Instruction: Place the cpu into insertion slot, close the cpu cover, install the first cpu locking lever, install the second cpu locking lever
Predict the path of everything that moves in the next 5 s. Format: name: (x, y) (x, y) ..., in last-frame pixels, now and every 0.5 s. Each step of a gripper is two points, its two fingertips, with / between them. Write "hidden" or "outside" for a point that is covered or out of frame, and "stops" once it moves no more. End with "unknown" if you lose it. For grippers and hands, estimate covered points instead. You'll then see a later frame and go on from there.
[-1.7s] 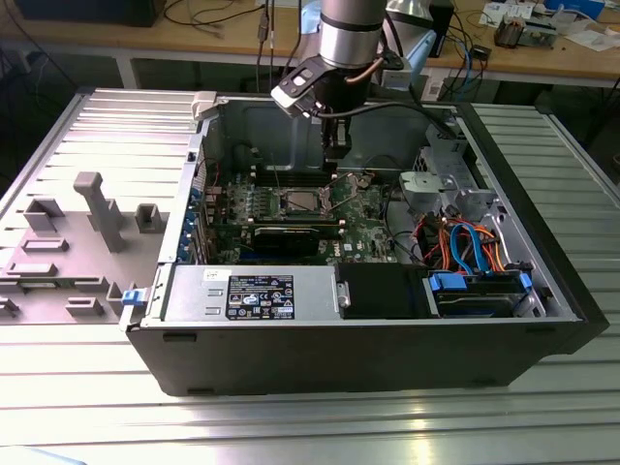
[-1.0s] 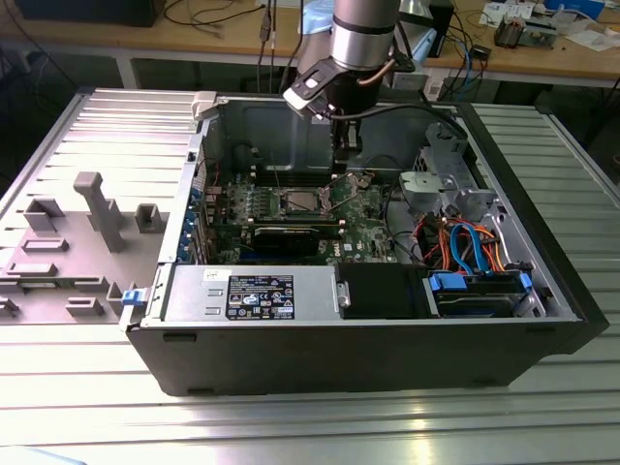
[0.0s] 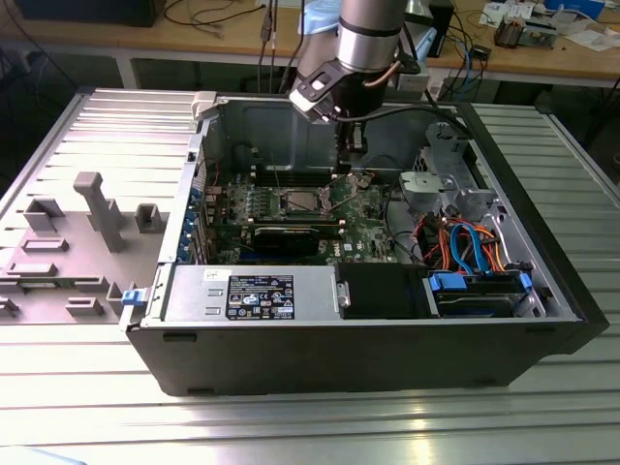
gripper: (341, 173)/(341, 172) (343, 171)/(343, 171) (347, 172)/(347, 172) (349, 172)/(349, 172) (352, 173)/(352, 173) (355, 174)/(354, 173) (357, 174)/(357, 174) (361, 175)/(361, 175) (363, 177)/(363, 177) (365, 180)/(365, 180) (366, 182)/(366, 182)

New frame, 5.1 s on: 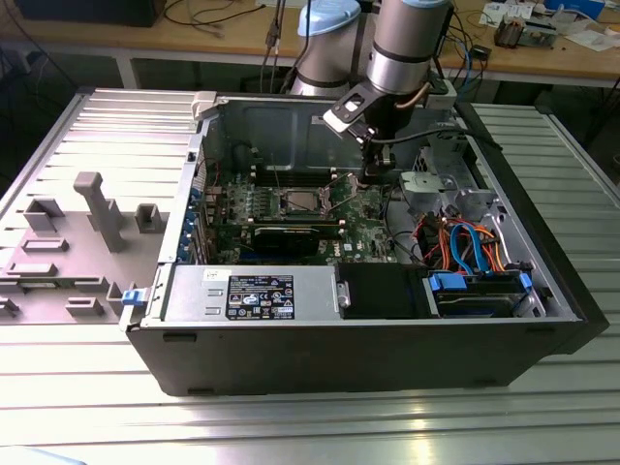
gripper: (366, 183)/(366, 183) (364, 183)/(364, 183) (360, 183)/(360, 183) (357, 183)/(357, 183) (354, 183)/(354, 183) (351, 183)/(351, 183) (349, 183)/(349, 183) (347, 183)/(347, 183) (346, 183)/(346, 183) stops

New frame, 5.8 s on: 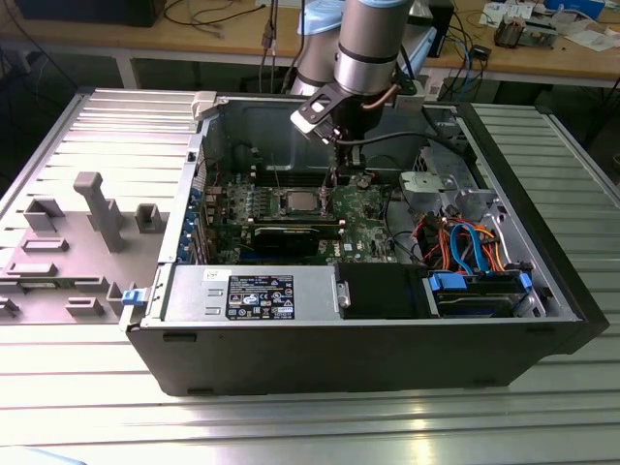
metal CPU socket cover: (328, 186) (328, 186) (326, 186) (325, 186) (301, 201) stops
gripper: (340, 183)/(340, 183) (338, 183)/(338, 183) (336, 183)/(336, 183) (334, 183)/(333, 183) (331, 183)/(331, 183) (327, 183)/(327, 183) (324, 183)/(324, 183) (321, 183)/(321, 183) (318, 183)/(318, 183) stops

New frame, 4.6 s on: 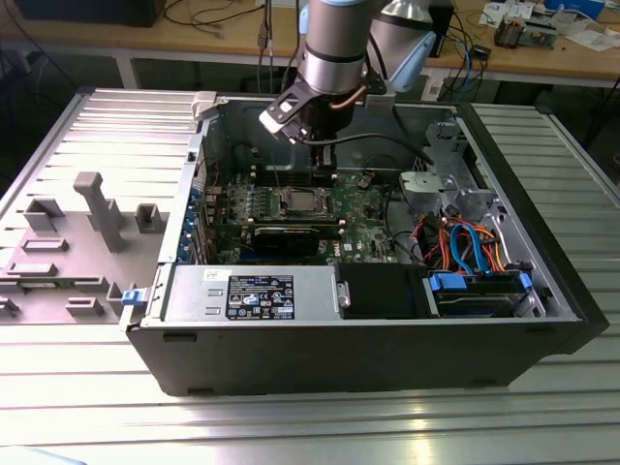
gripper: (316, 183)/(316, 183) (315, 184)/(315, 183) (314, 184)/(314, 183) (312, 184)/(312, 184) (311, 184)/(311, 184) (310, 184)/(310, 184) (310, 184)/(310, 184) (310, 185)/(310, 184) (309, 186)/(309, 186) (305, 188)/(305, 188) (302, 190)/(302, 189)

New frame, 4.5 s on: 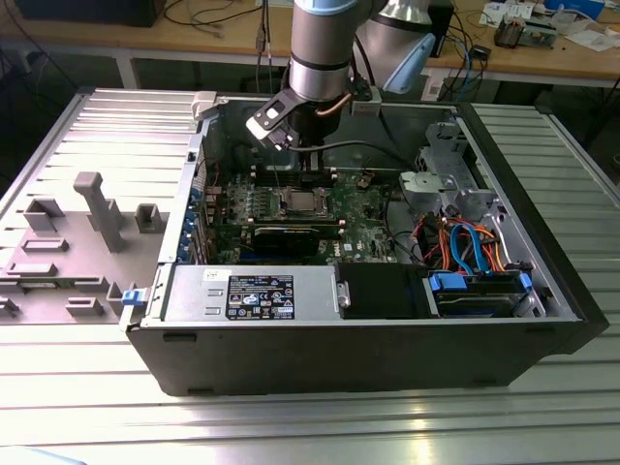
gripper: (305, 188)/(305, 188) (302, 190)/(302, 189) (300, 191)/(300, 191) (298, 193)/(298, 192) (295, 195)/(295, 195) (294, 197)/(294, 197) (293, 199)/(293, 199) (293, 197)/(293, 196) stops

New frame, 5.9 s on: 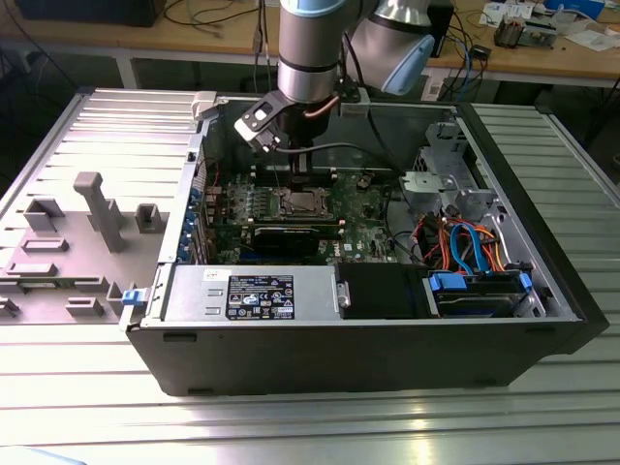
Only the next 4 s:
gripper: (296, 189)/(296, 189) (296, 186)/(296, 185) (297, 182)/(297, 181) (297, 177)/(297, 177) stops

